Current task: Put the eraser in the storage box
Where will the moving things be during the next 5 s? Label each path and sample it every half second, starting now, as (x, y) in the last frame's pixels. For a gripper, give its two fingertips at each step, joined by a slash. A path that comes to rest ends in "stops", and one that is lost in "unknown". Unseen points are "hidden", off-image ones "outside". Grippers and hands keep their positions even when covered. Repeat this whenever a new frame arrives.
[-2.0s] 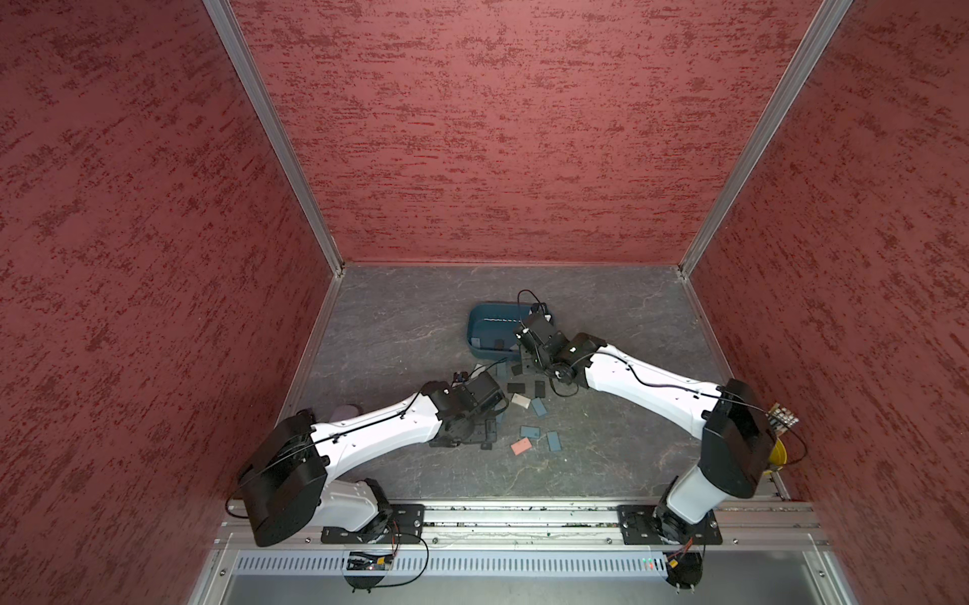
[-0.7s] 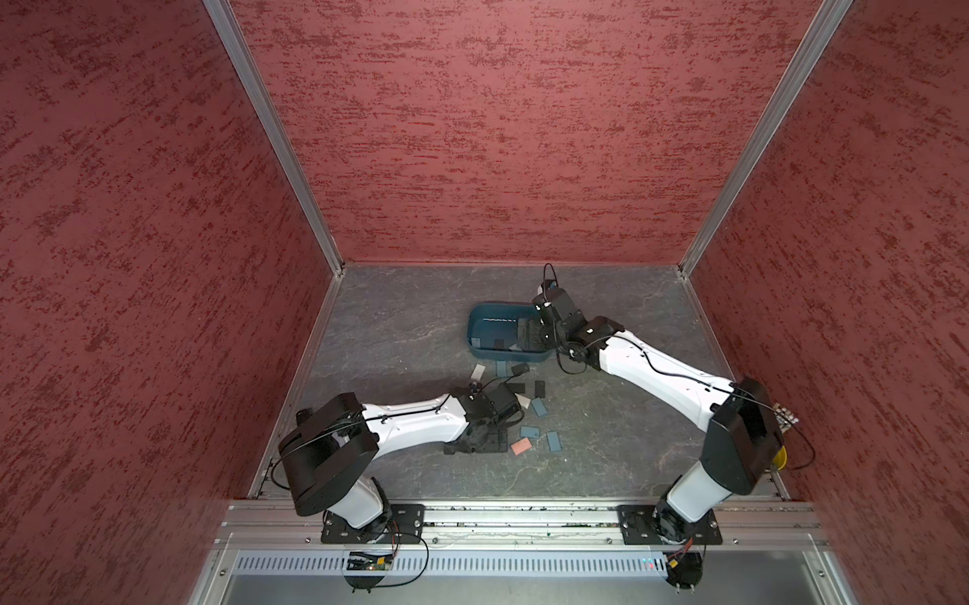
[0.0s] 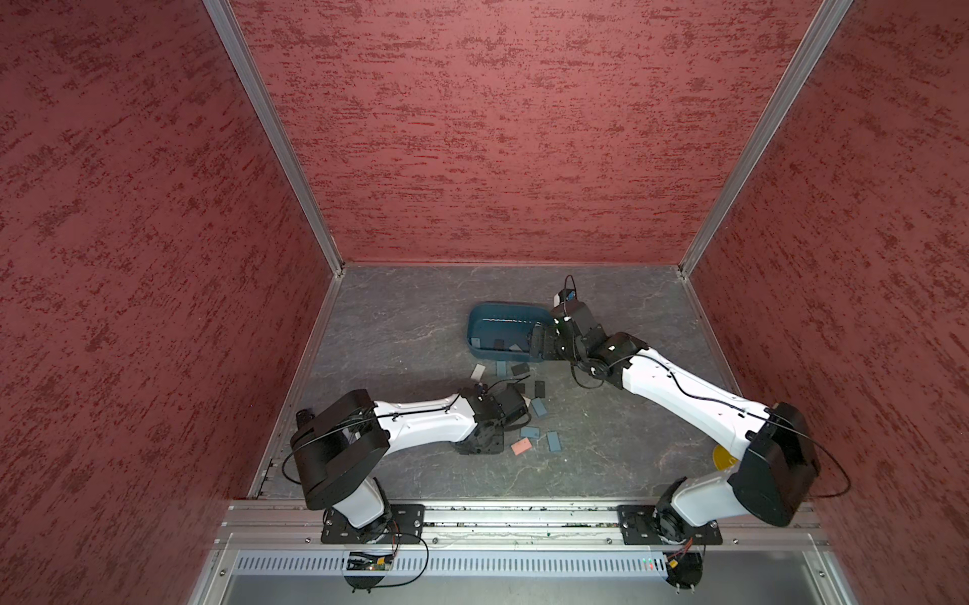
robot's left gripper: (474, 444)/(491, 445) (476, 444)/(487, 444) (475, 442)/(484, 442) (472, 413)/(480, 413) (481, 354)/(489, 353) (488, 348)/(496, 348) (490, 348)/(501, 348) (488, 346)/(507, 346) (481, 339)/(516, 339) (464, 334)/(502, 333) (445, 375)/(483, 373)
robot's right gripper: (530, 337)/(566, 336) (541, 356)/(577, 355) (550, 383)/(586, 382) (546, 414)/(581, 411) (538, 431)/(570, 426) (541, 439)/(568, 435) (544, 447)/(565, 443) (545, 447)/(563, 444) (548, 445)/(560, 443) (550, 443)/(557, 442) (547, 429)/(553, 427)

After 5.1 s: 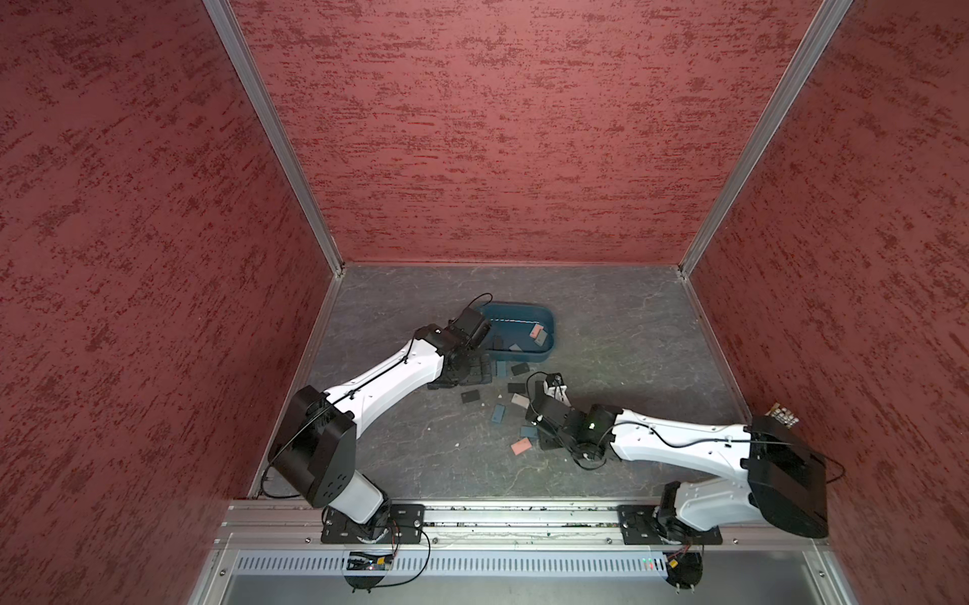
robot's left gripper: (445, 380)/(483, 378) (448, 397)/(485, 392) (452, 404)/(488, 398) (451, 407)/(486, 401) (452, 401)/(482, 395) (455, 401)/(479, 396) (458, 399)/(477, 395) (459, 399)/(476, 396) (460, 396)/(476, 393) (459, 389)/(476, 386) (467, 351)/(484, 349)
robot's right gripper: (544, 423)/(550, 422) (535, 380)/(541, 378) (530, 347)/(535, 346) (527, 341)/(532, 340) (521, 345)/(535, 342) (516, 346)/(547, 342) (525, 358)/(560, 354) (527, 386)/(561, 381) (528, 404)/(560, 398) (526, 408)/(552, 402) (531, 411)/(550, 406)

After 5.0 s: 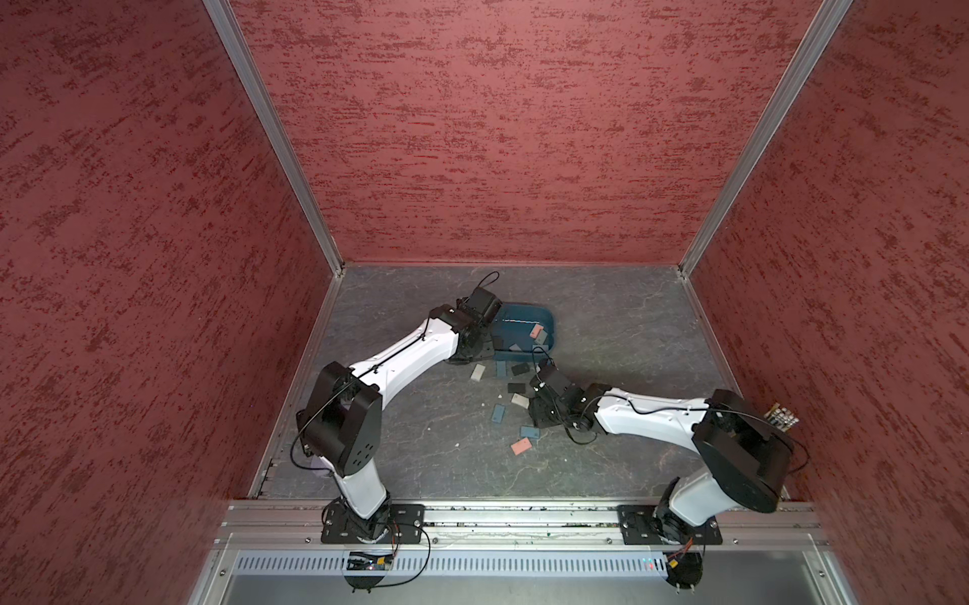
robot's left gripper: (467, 351)/(484, 349) (480, 339)/(498, 337) (482, 344)/(503, 342) (474, 341)/(509, 338) (466, 351)/(503, 349) (460, 382)/(498, 381) (457, 407)/(496, 406) (453, 424)/(492, 421) (460, 427)/(498, 426) (470, 422)/(506, 423) (480, 420)/(507, 423)
robot's right gripper: (531, 411)/(550, 406) (533, 411)/(548, 407) (534, 412)/(544, 409) (535, 411)/(541, 410) (538, 409)/(543, 408) (538, 392)/(544, 391) (529, 363)/(534, 362) (527, 345)/(531, 344) (523, 340)/(536, 338) (523, 339)/(553, 336) (536, 345)/(570, 344)

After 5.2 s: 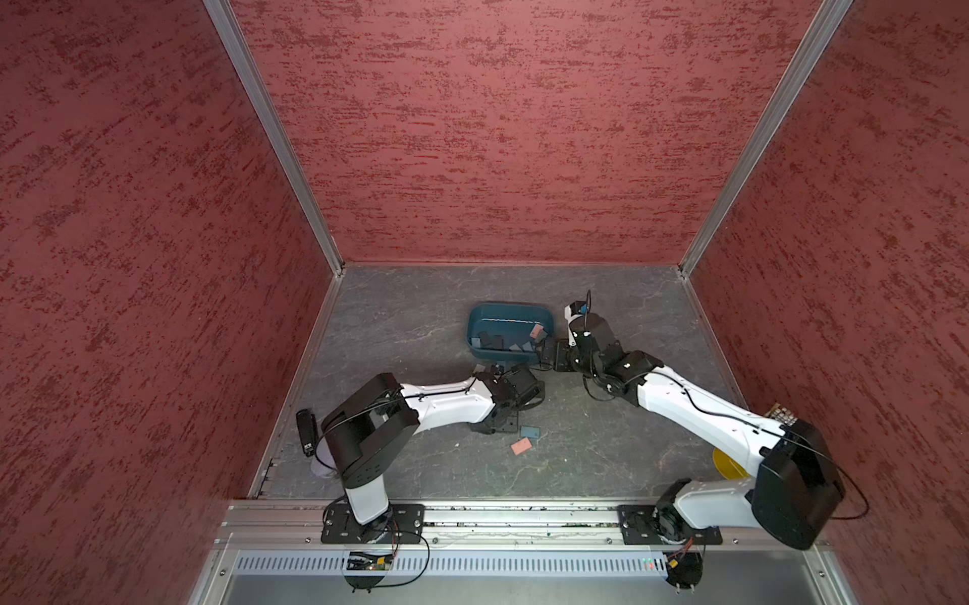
robot's right gripper: (538, 347)/(572, 346) (541, 349)/(576, 348) (543, 358)/(577, 357) (541, 377)/(574, 375) (534, 383)/(568, 380) (531, 383)/(564, 381) (528, 378)/(561, 378) (526, 379)/(557, 377) (525, 380)/(555, 378) (529, 372)/(561, 372) (531, 360)/(564, 361)

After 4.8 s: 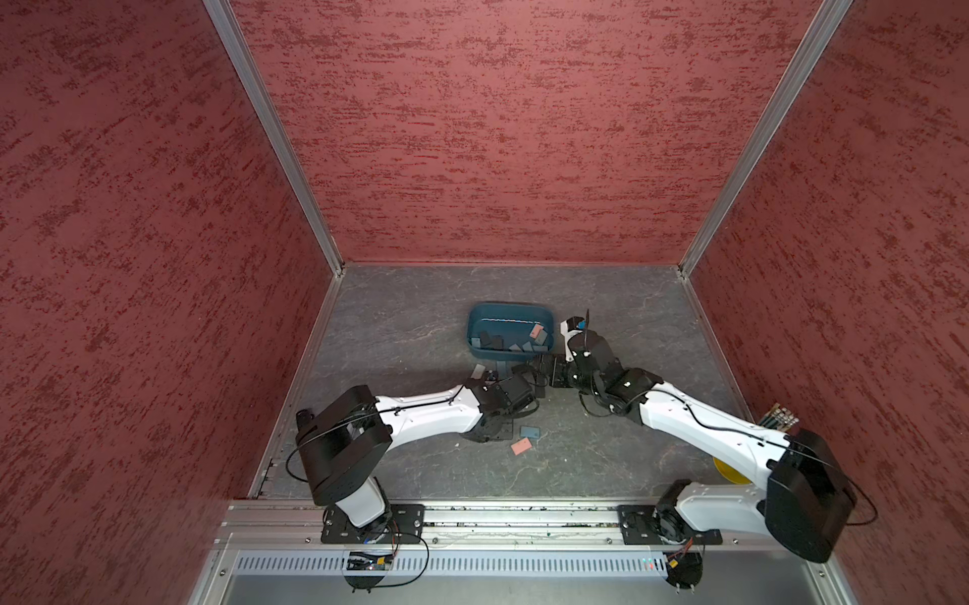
robot's left gripper: (489, 429)/(496, 430) (489, 427)/(496, 427) (474, 399)/(481, 399) (484, 350)/(490, 350) (490, 343)/(499, 343) (478, 339)/(512, 340) (457, 326)/(496, 326) (434, 368)/(474, 366) (425, 391)/(464, 387) (423, 402)/(463, 396) (429, 411)/(468, 406)
robot's right gripper: (530, 361)/(562, 361) (544, 351)/(577, 353) (549, 368)/(581, 371) (545, 380)/(575, 383) (539, 387)/(568, 389) (533, 388)/(561, 389) (529, 389)/(554, 388) (535, 390)/(554, 390) (535, 390)/(550, 390) stops

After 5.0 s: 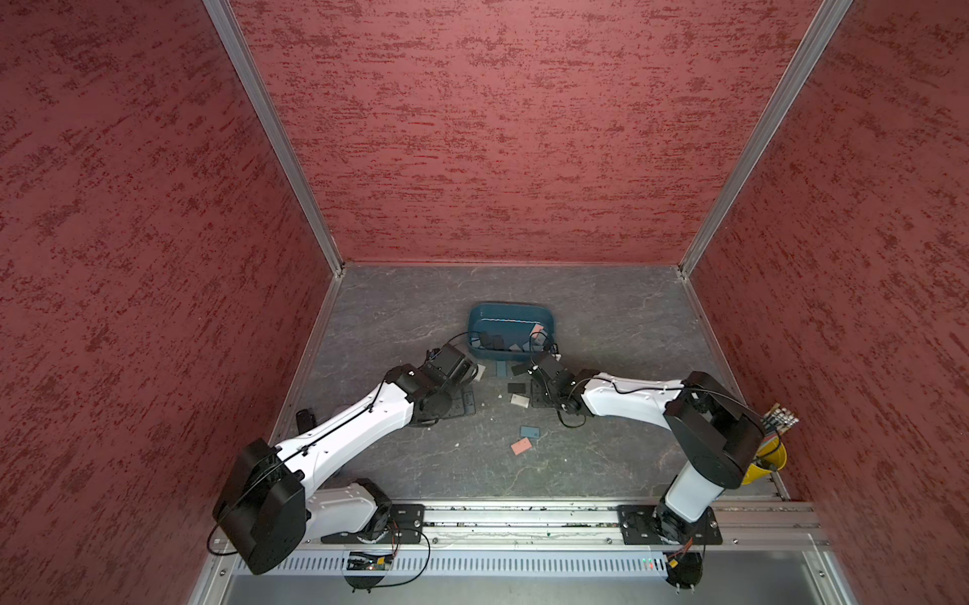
robot's left gripper: (429, 411)/(468, 406) (443, 426)/(482, 424) (443, 447)/(482, 445) (444, 450)/(484, 448) (440, 416)/(478, 411) (449, 390)/(485, 387) (457, 380)/(485, 379) (465, 376)/(483, 375) (469, 375)/(479, 374) (471, 386)/(478, 386) (465, 393)/(473, 392)
robot's right gripper: (540, 390)/(545, 390) (532, 364)/(538, 364) (520, 338)/(527, 337) (514, 337)/(531, 335) (521, 329)/(549, 328) (528, 336)/(563, 334) (532, 340)/(566, 338) (531, 340)/(565, 339) (529, 346)/(563, 345) (524, 379)/(557, 374) (518, 400)/(549, 393)

